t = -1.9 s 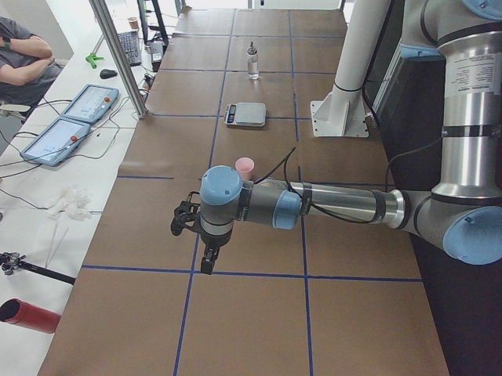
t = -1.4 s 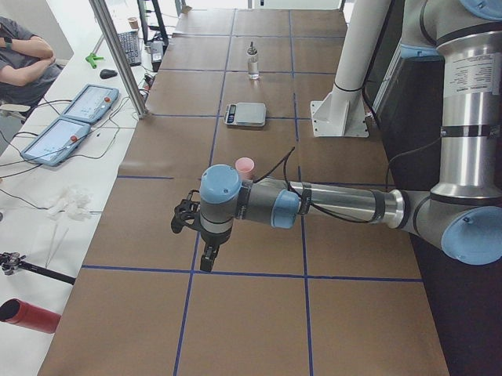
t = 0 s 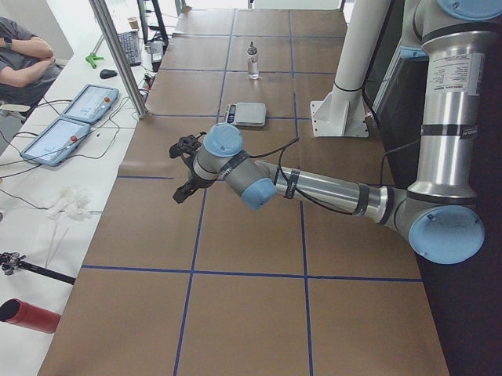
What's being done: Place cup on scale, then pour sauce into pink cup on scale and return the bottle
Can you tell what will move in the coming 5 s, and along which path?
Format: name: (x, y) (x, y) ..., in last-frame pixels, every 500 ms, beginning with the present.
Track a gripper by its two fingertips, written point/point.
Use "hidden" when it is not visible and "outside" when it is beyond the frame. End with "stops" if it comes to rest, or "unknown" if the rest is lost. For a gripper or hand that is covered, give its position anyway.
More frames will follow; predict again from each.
pink cup: hidden hidden (245, 169) (245, 169) (245, 169) (245, 169) (245, 163) (244, 139) (243, 114) (245, 107) (249, 105)
robot's left gripper: (182, 202)/(203, 186) (184, 190)/(205, 175) (209, 170)/(224, 152) (227, 173)/(233, 155) (241, 178)/(243, 166) (245, 178)/(247, 169) (246, 172)/(246, 172) (243, 148)/(243, 148) (242, 113)/(242, 113) (247, 106)/(247, 106) (251, 106)/(251, 105)

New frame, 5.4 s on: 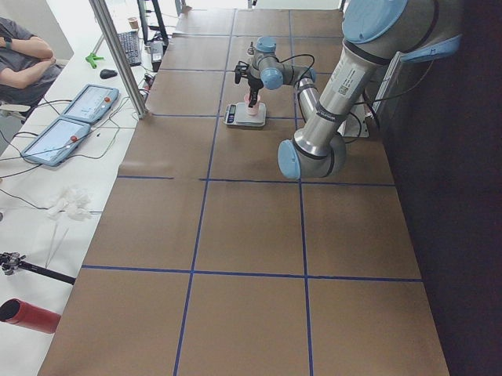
robot's left gripper: (251, 107)/(251, 101) (249, 107)/(253, 93) (221, 133)/(233, 121) (180, 191)/(198, 176) (166, 265)/(185, 241) (186, 274)/(200, 246) (195, 270)/(208, 242) stops
robot's right gripper: (252, 4)/outside (251, 4)/outside (248, 4)/outside (250, 10)/(249, 7) (258, 22)/(258, 19) (267, 41)/(268, 35) (268, 62)/(268, 54) (262, 74)/(263, 66) (256, 71)/(257, 63) (250, 66)/(252, 58) (247, 64)/(249, 56)

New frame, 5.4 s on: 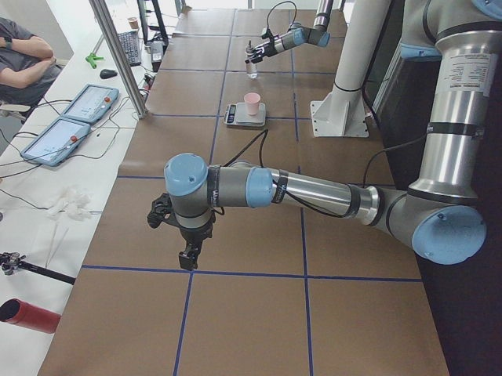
clear glass sauce bottle: (251, 61) (250, 55) (248, 57) (247, 60) (245, 61) (243, 62) (241, 62) (241, 65) (241, 68) (242, 72) (242, 73)
robot's left gripper: (194, 265)/(208, 238) (194, 265)/(208, 238) (195, 266)/(209, 238) (203, 272)/(215, 244) (212, 277)/(224, 248) (215, 279)/(226, 250) (214, 277)/(226, 249) stops
robot's right gripper: (245, 61)/(246, 55) (244, 58)/(244, 50) (243, 60)/(241, 52) (242, 64)/(240, 54) (242, 65)/(238, 54) (239, 64)/(235, 52) (235, 69)/(231, 56) (235, 73)/(230, 61) (234, 76)/(230, 66) (237, 77)/(233, 68) (238, 77)/(234, 68)

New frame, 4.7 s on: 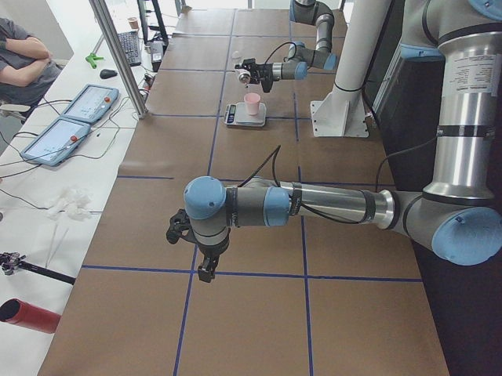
clear glass sauce bottle: (242, 73) (242, 73) (242, 73) (242, 73) (242, 73) (243, 71) (244, 69) (246, 68) (248, 66) stops
robot's right gripper: (237, 77)/(234, 68) (238, 76)/(234, 67) (237, 76)/(234, 67) (237, 76)/(234, 67) (237, 76)/(234, 67) (237, 76)/(234, 66) (238, 74)/(235, 63) (241, 76)/(238, 63) (245, 72)/(242, 61) (246, 67)/(243, 58) (247, 68)/(245, 61)

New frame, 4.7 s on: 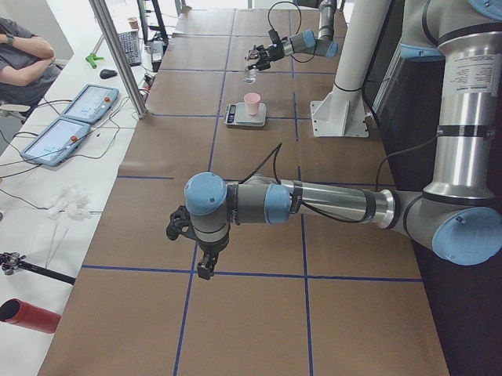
robot's right gripper: (246, 68)/(244, 59) (246, 64)/(245, 57) (247, 57)/(247, 51) stops

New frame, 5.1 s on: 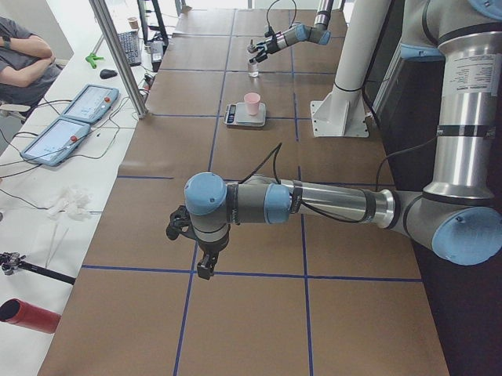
robot's left gripper: (211, 273)/(223, 245) (211, 272)/(223, 244) (211, 272)/(223, 244) (211, 271)/(223, 243) (211, 270)/(223, 242) (211, 269)/(223, 241) (211, 269)/(223, 241) (213, 271)/(225, 243) (221, 276)/(233, 248) (226, 280)/(237, 252) (224, 278)/(236, 251)
robot's right gripper: (249, 61)/(249, 52) (253, 62)/(253, 53) (259, 62)/(258, 53) (261, 59)/(260, 49) (258, 55)/(257, 44) (251, 47)/(249, 36) (248, 33)/(245, 24) (248, 12)/(243, 4) (253, 5)/outside (260, 9)/(258, 2) (260, 10)/(258, 4)

